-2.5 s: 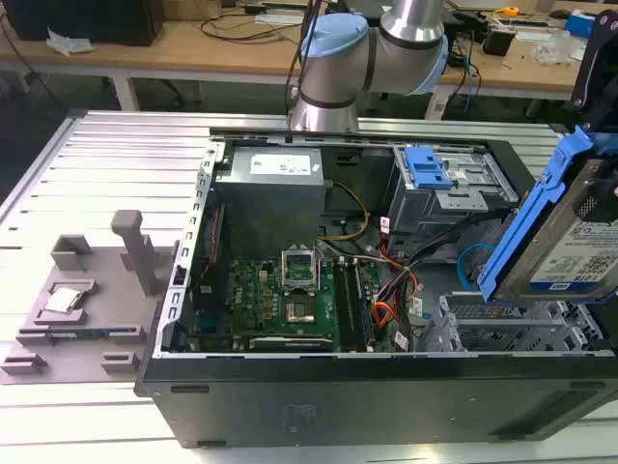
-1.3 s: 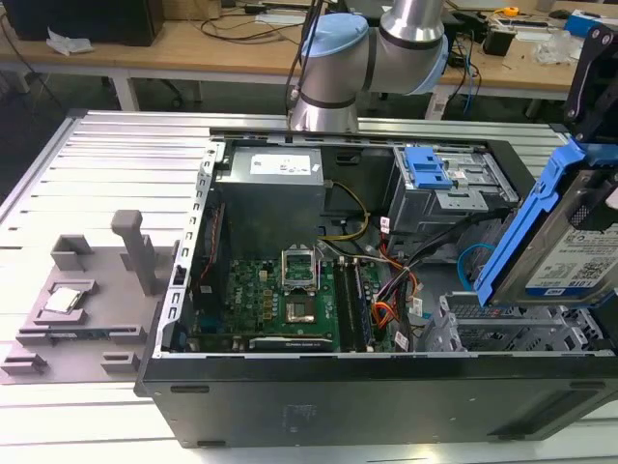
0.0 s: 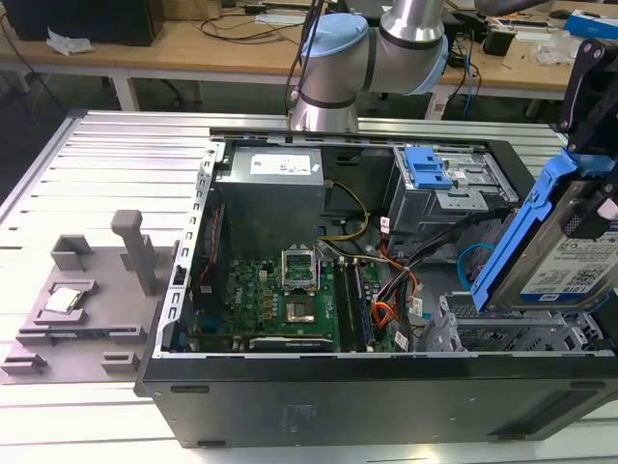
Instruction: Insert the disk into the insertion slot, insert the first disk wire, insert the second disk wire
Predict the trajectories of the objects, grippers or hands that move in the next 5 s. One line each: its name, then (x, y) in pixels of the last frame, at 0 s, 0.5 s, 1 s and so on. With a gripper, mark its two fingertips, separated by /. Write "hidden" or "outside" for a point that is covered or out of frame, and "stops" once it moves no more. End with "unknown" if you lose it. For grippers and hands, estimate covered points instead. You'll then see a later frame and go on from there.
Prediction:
hard disk in blue caddy: (575, 237) (570, 240) (563, 244) (555, 247) (548, 250) (544, 255) (539, 261) (535, 266) (533, 271) (531, 274) (528, 277)
gripper: (554, 202)/(573, 229) (551, 206)/(570, 233) (544, 209)/(561, 236) (531, 209)/(547, 235) (525, 215)/(540, 241) (520, 220)/(534, 246) (516, 226)/(530, 251) (511, 233)/(525, 259) (507, 239)/(521, 264) (505, 243)/(518, 268) (502, 247)/(515, 272)

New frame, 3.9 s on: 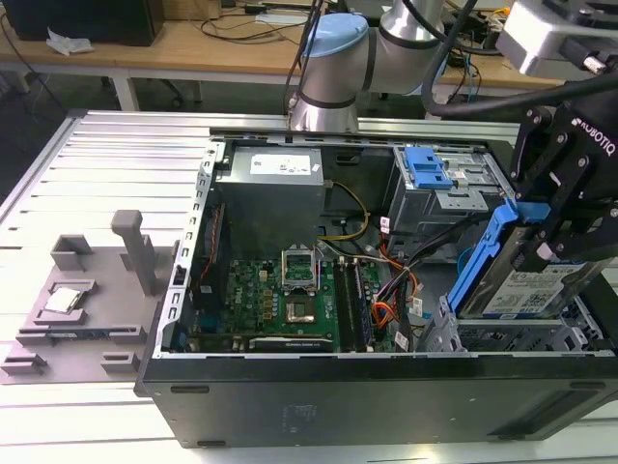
hard disk in blue caddy: (533, 271) (531, 273) (529, 276) (522, 285) (497, 321) (491, 328) stops
gripper: (509, 237)/(522, 262) (506, 242)/(518, 267) (502, 246)/(515, 271) (502, 247)/(514, 272) (501, 243)/(517, 275) (505, 253)/(511, 266) (508, 259)/(508, 260) (508, 259)/(508, 260) (528, 259)/(528, 260) (538, 259)/(538, 260) (540, 264)/(540, 265)

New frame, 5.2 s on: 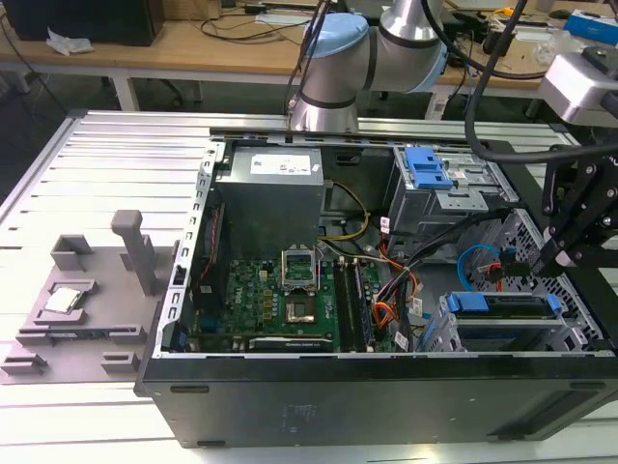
gripper: (540, 268)/(540, 268) (540, 270)/(540, 271) (540, 270)/(540, 271) (540, 270)/(540, 271) (540, 270)/(540, 271) (540, 271)/(540, 271) (537, 265)/(543, 277) (533, 258)/(546, 281) (523, 253)/(535, 274) (514, 258)/(525, 280) (514, 259)/(524, 280)

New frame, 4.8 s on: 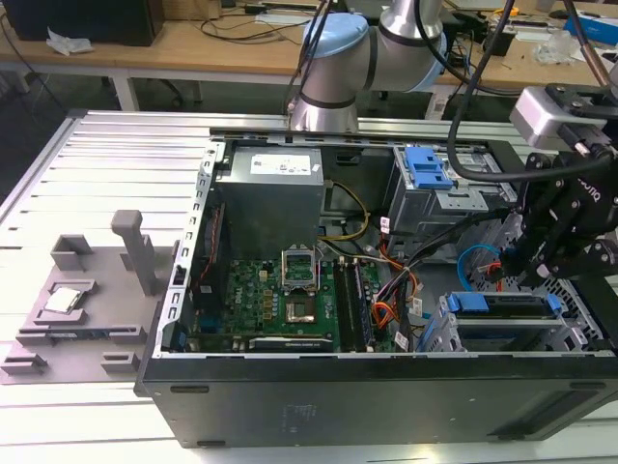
red and orange power wire with black connector: (506, 272) (506, 275) (506, 278) (506, 282) stops
gripper: (514, 258)/(524, 280) (517, 266)/(520, 273) (519, 273)/(522, 280) (521, 282)/(525, 288) (522, 285)/(525, 291) (525, 286)/(529, 293) (525, 287)/(528, 294) (523, 290)/(526, 297) (521, 287)/(528, 300) (530, 275)/(537, 288) (538, 267)/(538, 268)

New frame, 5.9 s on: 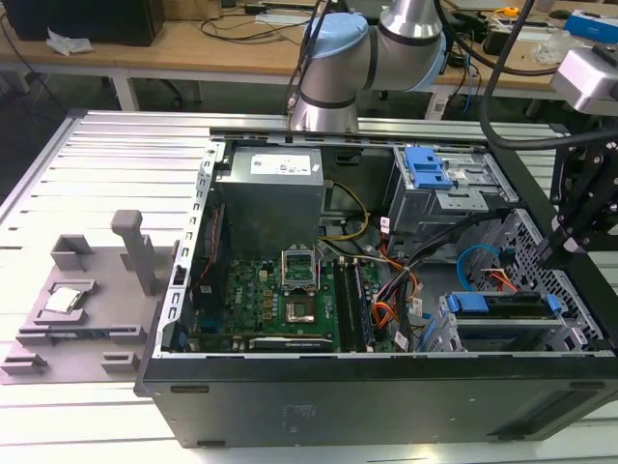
gripper: (548, 255)/(548, 256) (548, 255)/(548, 256) (548, 255)/(548, 256) (542, 245)/(555, 266) (538, 240)/(556, 266) (527, 239)/(544, 265) (499, 243)/(515, 269) (491, 249)/(507, 274) (491, 250)/(507, 275) (497, 260)/(500, 266) (497, 261)/(501, 266)

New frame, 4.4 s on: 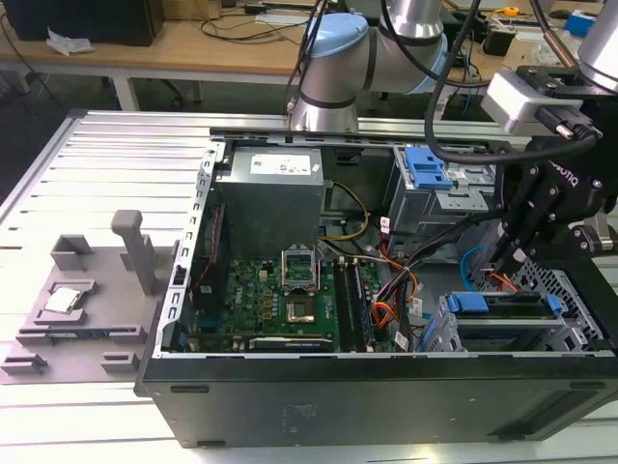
gripper: (496, 258)/(502, 267) (497, 261)/(500, 266) (502, 271)/(505, 276) (502, 288)/(505, 293) (500, 285)/(503, 291) (500, 288)/(503, 293) stops

